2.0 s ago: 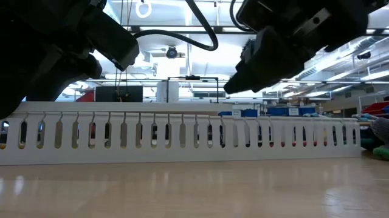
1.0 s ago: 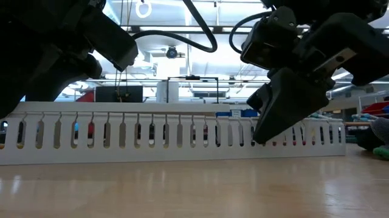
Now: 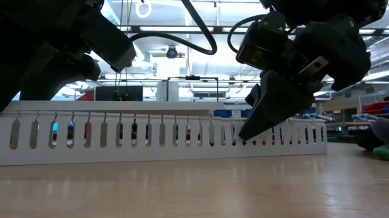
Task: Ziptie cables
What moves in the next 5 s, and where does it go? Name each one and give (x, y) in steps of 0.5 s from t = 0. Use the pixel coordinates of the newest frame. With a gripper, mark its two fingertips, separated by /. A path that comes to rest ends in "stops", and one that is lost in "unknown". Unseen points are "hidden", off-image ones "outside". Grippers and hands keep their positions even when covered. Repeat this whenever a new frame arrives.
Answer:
white slotted cable duct: (163, 137) (171, 138) (174, 138) (176, 138) (175, 138) (175, 138) (175, 138) (171, 137) stops
bundle of coloured cables: (210, 140) (217, 141) (219, 141) (220, 141) (219, 141) (219, 141) stops
robot's left gripper: (16, 123)/outside (16, 123)/outside (19, 124)/outside (20, 124)/outside (17, 123)/outside (15, 123)/outside (15, 123)/outside (16, 123)/outside (13, 123)/outside (9, 123)/outside (3, 123)/outside
robot's right gripper: (239, 139)/(239, 139) (227, 118)/(227, 118) (222, 90)/(222, 90) (288, 109)/(288, 109) (239, 123)/(239, 123) (239, 73)/(239, 73) (206, 115)/(206, 115) (206, 141)/(206, 141) (205, 141)/(205, 141) (204, 140)/(204, 140) (216, 149)/(216, 149)

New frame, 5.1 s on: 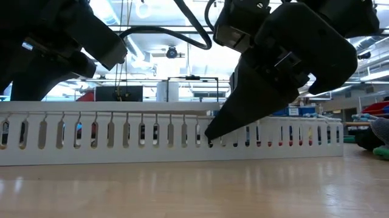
white slotted cable duct: (171, 137) (172, 137) (170, 137) (171, 137) (171, 137) (172, 137) (176, 137) stops
bundle of coloured cables: (216, 140) (218, 140) (216, 140) (218, 140) (218, 140) (219, 140) (222, 140) stops
robot's left gripper: (2, 123)/outside outside outside (9, 115)/outside stops
robot's right gripper: (218, 150)/(218, 150) (222, 154)/(222, 154) (219, 146)/(219, 146) (215, 145)/(215, 145) (214, 145)/(214, 145) (214, 144)/(214, 144) (223, 107)/(219, 112) (199, 84)/(199, 84) (185, 74)/(185, 74) (176, 85)/(176, 85) (176, 125)/(176, 125)

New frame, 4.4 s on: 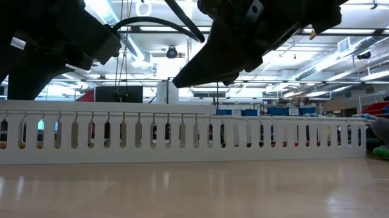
white slotted cable duct: (182, 137) (179, 138) (177, 139) (173, 139) (167, 139) (162, 139) (161, 139) (156, 139) (154, 138) (148, 137) (147, 137)
long white duct cover: (107, 108) (106, 110) (105, 112) (104, 113) (103, 113) (102, 113) (101, 113) (94, 115) (88, 115) (88, 115) (91, 116)
bundle of coloured cables: (227, 141) (225, 141) (222, 142) (219, 142) (214, 141) (209, 141) (208, 141) (202, 141) (197, 140) (191, 140) (192, 139)
robot's left gripper: (11, 114)/outside (8, 114)/outside outside (2, 127)/outside (72, 89)/(27, 81) (65, 96)/(57, 95) (53, 111)/(53, 111) (33, 109)/(33, 109) (35, 110)/(35, 110) (55, 113)/(55, 113) (66, 114)/(66, 114)
robot's right gripper: (175, 84)/(175, 84) (175, 127)/(175, 127) (177, 128)/(177, 128) (178, 131)/(178, 131) (178, 132)/(178, 132) (178, 131)/(178, 131) (180, 123)/(180, 123) (287, 107)/(287, 107) (319, 149)/(319, 149) (292, 156)/(292, 156) (298, 121)/(298, 121)

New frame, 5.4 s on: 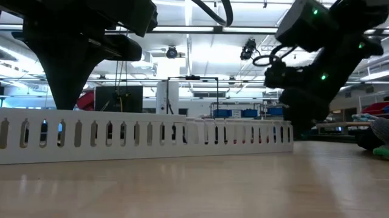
white slotted cable duct: (146, 137) (143, 137) (146, 138) (152, 138) (154, 137) (157, 136) (166, 137) (167, 137) (179, 137) (194, 138) (194, 138)
long white duct cover: (92, 116) (83, 115) (83, 115) (86, 115) (91, 116) (90, 119) (87, 120) (86, 120) (93, 119) (103, 119) (106, 118)
bundle of coloured cables: (193, 139) (187, 139) (189, 140) (197, 140) (205, 140) (208, 139) (213, 139) (214, 140) (227, 140) (250, 141) (259, 142)
robot's left gripper: (66, 114)/(66, 114) (71, 116)/(71, 116) (74, 137)/(74, 137) (104, 139)/(104, 139) (197, 142)/(197, 142) (186, 92)/(186, 92) (142, 90)/(142, 90) (123, 109)/(123, 109) (137, 122)/(137, 122) (149, 127)/(149, 127) (148, 136)/(148, 136)
robot's right gripper: (275, 147)/(275, 147) (259, 147)/(259, 147) (262, 147)/(262, 147) (266, 147)/(266, 147) (272, 147)/(272, 147) (269, 146)/(269, 146) (300, 92)/(300, 92) (342, 43)/(342, 43) (345, 127)/(345, 127) (347, 159)/(347, 159) (343, 160)/(343, 160)

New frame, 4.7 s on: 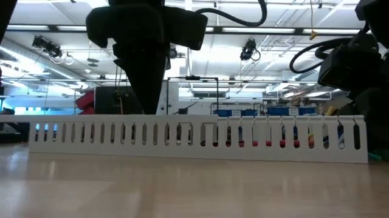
white slotted cable duct: (199, 138) (192, 138) (188, 138) (185, 138) stops
bundle of coloured cables: (258, 142) (259, 142) (257, 142) (248, 141) (241, 141) stops
robot's left gripper: (148, 129)/(148, 129) (153, 135)/(153, 135) (191, 144)/(191, 144) (244, 73)/(244, 72) (166, 90)/(156, 88) (137, 91)/(122, 92) (104, 89)/(90, 89) (91, 105)/(76, 106) (87, 97)/(69, 94) (94, 102)/(86, 101) (109, 101)/(101, 99)
robot's right gripper: (348, 161)/(348, 161) (341, 159)/(341, 159) (339, 158)/(339, 158) (336, 157)/(336, 157) (356, 164)/(356, 164) (381, 169)/(381, 169) (363, 118)/(363, 118) (314, 66)/(311, 70) (309, 59)/(307, 63) (295, 53)/(293, 58) (288, 59)/(287, 63)

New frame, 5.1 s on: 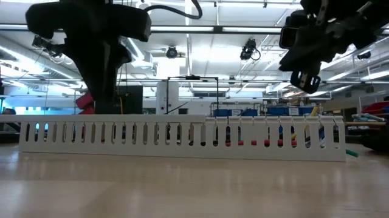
long white duct cover: (100, 119) (100, 119) (100, 119) (100, 119) (100, 119) (105, 118) stops
bundle of coloured cables: (241, 141) (241, 141) (241, 141) (241, 141) (241, 141) (247, 141) (254, 141) stops
robot's left gripper: (111, 101)/(101, 100) (125, 98)/(116, 98) (112, 101)/(96, 100) (101, 103)/(74, 100) (81, 124)/(46, 125) (93, 119)/(75, 116) (98, 118)/(82, 113) (93, 118)/(71, 109) (113, 81)/(98, 61) (86, 74)/(53, 65) (48, 67)/(4, 43)
robot's right gripper: (281, 64)/(280, 68) (271, 64)/(271, 68) (281, 59)/(280, 63) (286, 59)/(285, 64) (293, 56)/(292, 61) (290, 52)/(288, 56) (288, 48)/(287, 53) (293, 56)/(292, 61) (295, 57)/(293, 61) (286, 47)/(285, 53) (201, 30)/(201, 36)

